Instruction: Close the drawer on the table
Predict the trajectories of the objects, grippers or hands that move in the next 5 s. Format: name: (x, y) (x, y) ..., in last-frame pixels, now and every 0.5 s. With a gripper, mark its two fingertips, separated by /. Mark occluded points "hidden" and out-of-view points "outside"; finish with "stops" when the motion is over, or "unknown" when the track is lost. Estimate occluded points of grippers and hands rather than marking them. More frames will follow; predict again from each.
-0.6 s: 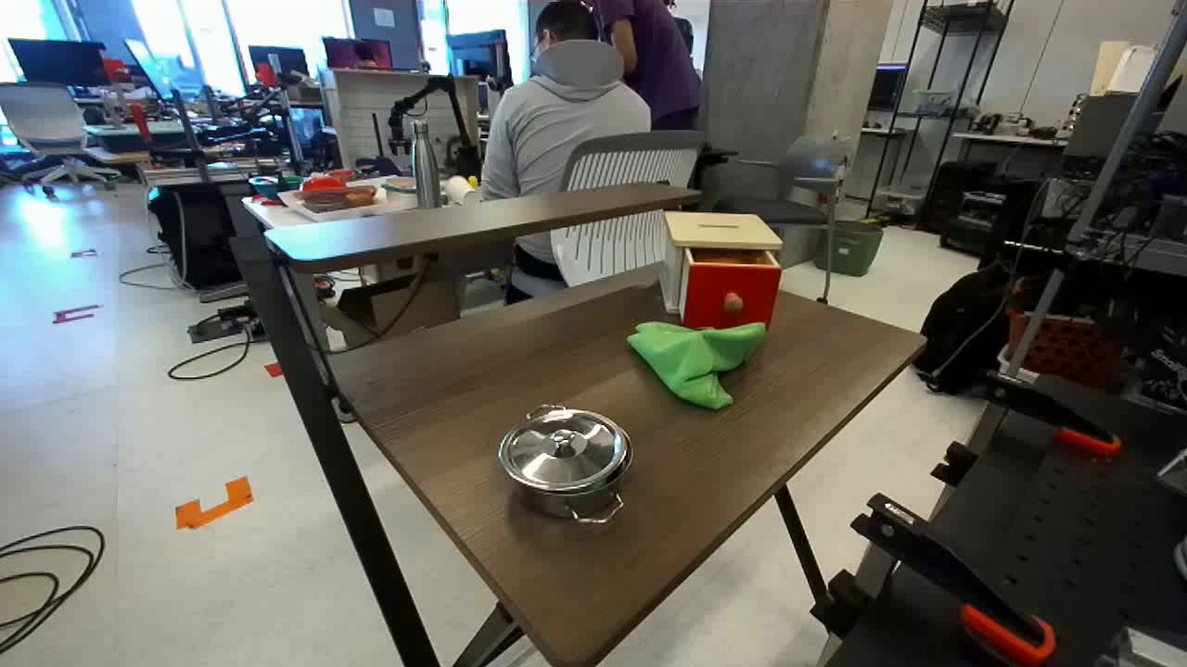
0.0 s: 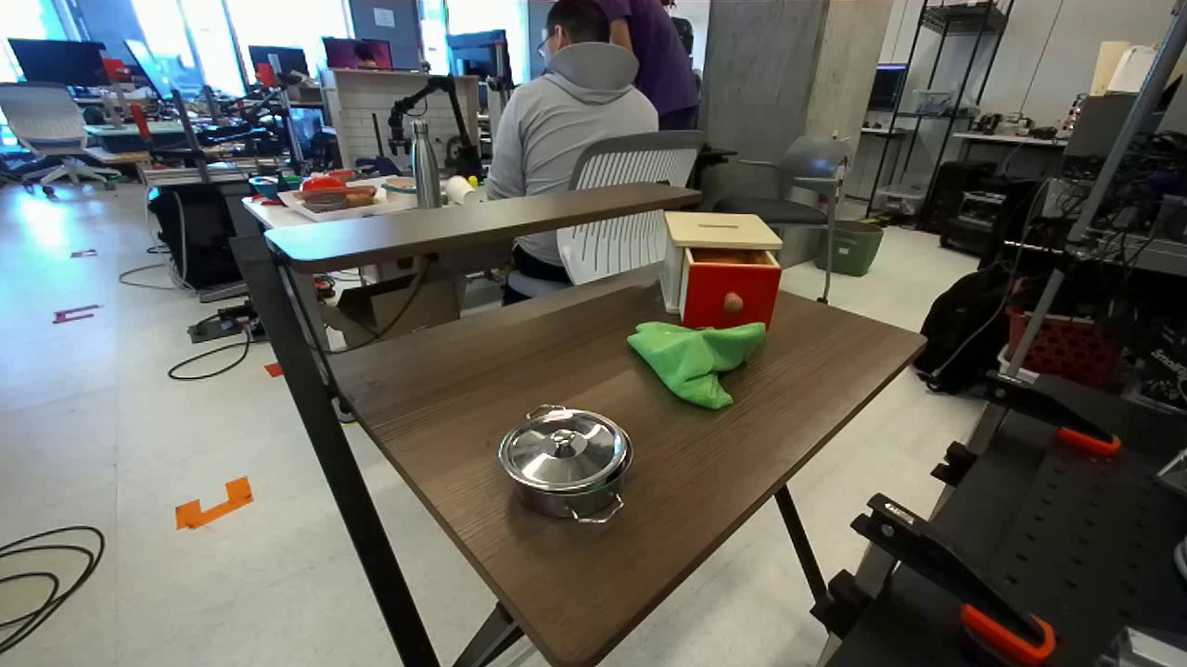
gripper: outside outside outside outside outside outside outside outside outside outside (856, 153)/(753, 133)

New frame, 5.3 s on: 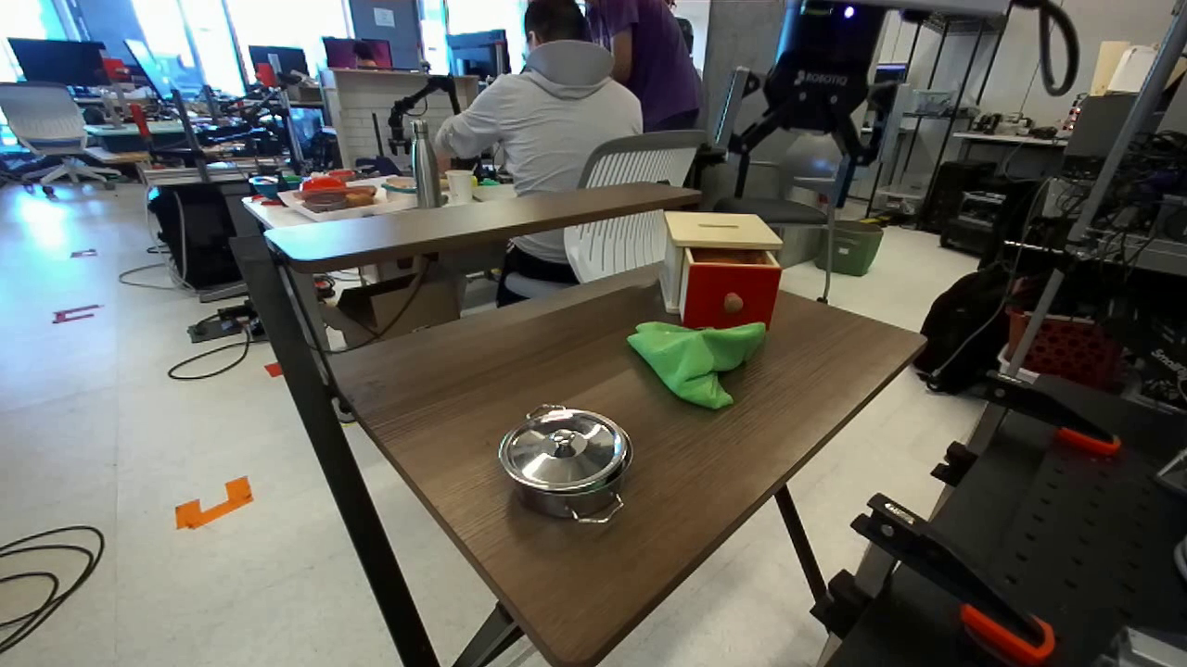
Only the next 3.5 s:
gripper: (833, 206)/(741, 198) (785, 259)/(705, 258) (770, 271)/(697, 273) (766, 280)/(696, 284) (761, 273)/(693, 277) (758, 262)/(693, 265) (760, 261)/(694, 265) (791, 224)/(718, 233)

